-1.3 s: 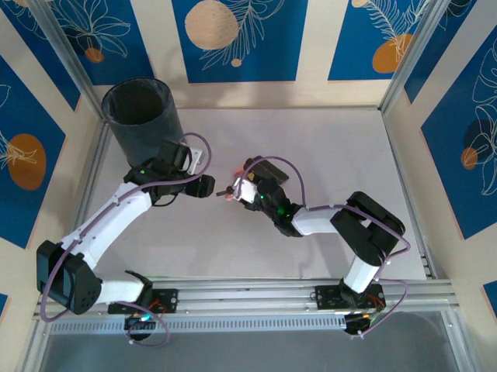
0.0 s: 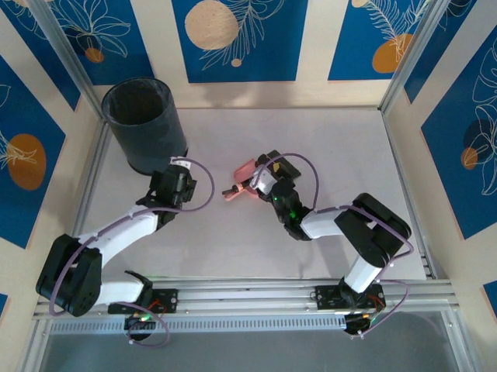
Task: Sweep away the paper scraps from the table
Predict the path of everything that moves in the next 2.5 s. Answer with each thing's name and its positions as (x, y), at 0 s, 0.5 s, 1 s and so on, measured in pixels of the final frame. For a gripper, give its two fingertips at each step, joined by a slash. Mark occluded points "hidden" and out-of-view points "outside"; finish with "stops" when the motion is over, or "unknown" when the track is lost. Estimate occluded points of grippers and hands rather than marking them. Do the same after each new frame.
robot's left gripper: (162, 174)/(185, 180) (152, 171)/(179, 175) (144, 175)/(171, 176) (148, 178)/(175, 180) stops
robot's right gripper: (263, 176)/(276, 165) (300, 164)/(316, 159) (320, 171)/(337, 171) (328, 170)/(344, 171) (324, 174)/(340, 175) (317, 171)/(343, 172)

